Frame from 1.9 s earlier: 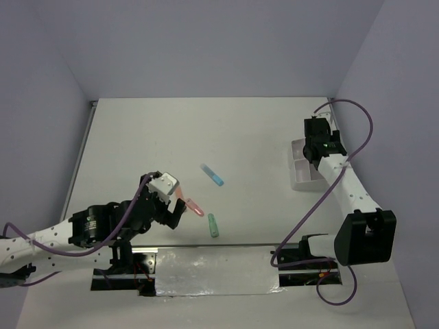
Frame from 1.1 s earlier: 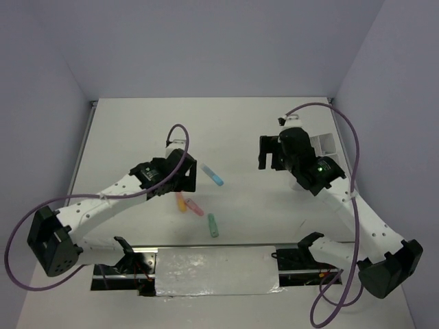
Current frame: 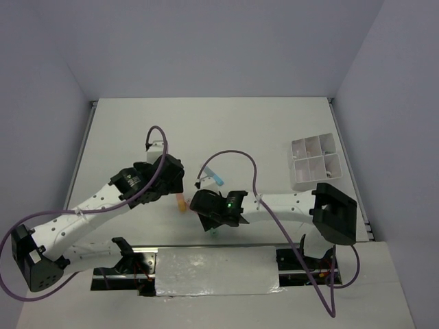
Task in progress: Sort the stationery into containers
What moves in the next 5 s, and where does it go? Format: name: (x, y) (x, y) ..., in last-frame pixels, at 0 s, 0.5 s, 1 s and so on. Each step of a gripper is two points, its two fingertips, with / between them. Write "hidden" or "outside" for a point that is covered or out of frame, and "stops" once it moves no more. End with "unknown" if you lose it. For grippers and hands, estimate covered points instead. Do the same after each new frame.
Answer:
green translucent stationery case: (213, 225) hidden hidden (216, 206) (216, 205) (237, 179) (283, 166) (306, 163) (321, 161) hidden hidden
robot's left gripper: (151, 184)/(176, 183) (156, 187)/(181, 186) (173, 195)/(195, 193) (201, 195)/(217, 192) (215, 192)/(218, 192) (226, 173)/(229, 173) (289, 154)/(292, 153) (314, 150)/(317, 151) (319, 150)/(322, 151) (315, 153)/(319, 154) (307, 151)/(322, 155)
robot's right gripper: (206, 223)/(217, 217) (213, 232)/(219, 229) (212, 229)/(218, 226) (213, 214)/(219, 211) (213, 209)/(218, 206) (239, 196)/(262, 195) (290, 179)/(312, 186) (291, 180)/(313, 185) (286, 185)/(309, 188) (283, 185)/(306, 188) (282, 186)/(305, 188)

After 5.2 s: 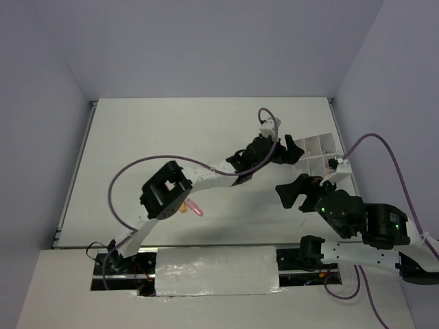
pink translucent stationery case: (195, 207) (195, 207) (195, 207) hidden hidden (216, 186) (221, 185) (234, 177) (281, 160) (309, 153) hidden
robot's left gripper: (284, 146)/(302, 149) (157, 132)/(179, 122) (125, 169)/(152, 166) (126, 173)/(152, 170) (149, 175)/(172, 173) (201, 178)/(210, 174) (219, 176)/(222, 176) (234, 165)/(237, 166) (287, 151)/(290, 152) (310, 144)/(313, 145) (307, 148)/(320, 150)
robot's right gripper: (276, 186)/(298, 185) (211, 189)/(231, 178) (193, 212)/(202, 202) (196, 210)/(199, 207) (213, 202)/(217, 199) (217, 191)/(221, 188) (219, 190)/(224, 186) (235, 185)/(258, 177) (302, 167)/(327, 174) (307, 172)/(333, 177) (300, 174)/(326, 177)

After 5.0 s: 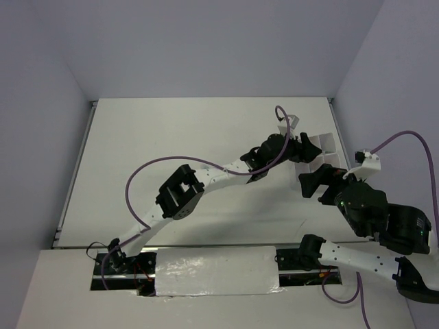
blue highlighter: (213, 175) (213, 175) (214, 176) (219, 178) (223, 180) (223, 168) hidden hidden hidden hidden hidden
robot's left gripper: (307, 148)/(320, 150) (254, 135)/(275, 134) (150, 163)/(175, 159) (132, 174)/(158, 175) (145, 175)/(170, 175) (186, 164)/(205, 162) (208, 159)/(226, 158) (198, 165)/(216, 169) (167, 171)/(188, 178) (165, 176)/(186, 183) (164, 175)/(185, 182)
robot's right gripper: (300, 174)/(326, 177) (277, 175)/(303, 174) (208, 184)/(226, 174) (211, 178)/(221, 172) (219, 182)/(223, 179) (231, 175)/(236, 172) (285, 163)/(290, 163) (298, 162)/(304, 163) (302, 161)/(307, 162) (301, 168)/(306, 169) (301, 170)/(306, 171)

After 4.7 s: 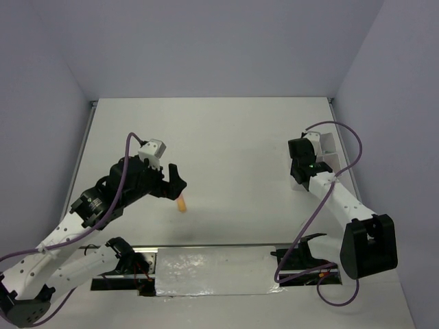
orange highlighter: (180, 198) (180, 198) (180, 198) (180, 198) (180, 198) (180, 198) (207, 183) hidden hidden hidden hidden
robot's left gripper: (164, 175)/(186, 183) (163, 175)/(185, 182) (161, 173)/(183, 180) (130, 172)/(155, 166) (86, 182)/(110, 166) (94, 178)/(118, 165) (98, 176)/(122, 164) (100, 174)/(125, 163) (104, 174)/(128, 163) stops
robot's right gripper: (301, 170)/(306, 171) (299, 170)/(308, 171) (291, 166)/(303, 168) (210, 176)/(231, 169) (171, 195)/(187, 187) (175, 201)/(183, 196) (182, 198)/(187, 195) (285, 151)/(291, 153) (304, 158)/(309, 159) stops

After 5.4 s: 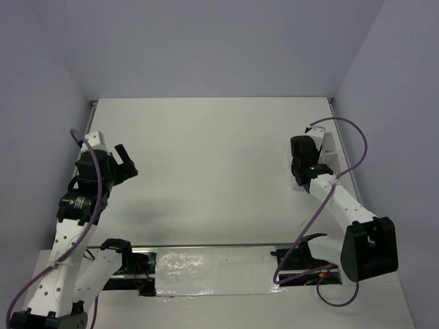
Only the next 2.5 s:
robot's left gripper: (107, 171)/(132, 162) (107, 171)/(132, 163) (95, 175)/(120, 163) (85, 180)/(110, 167) (90, 180)/(115, 168) (93, 178)/(118, 167)
robot's right gripper: (302, 160)/(311, 162) (285, 147)/(309, 152) (298, 159)/(324, 160) (334, 184)/(365, 187) (325, 186)/(354, 189) (327, 190)/(356, 193)

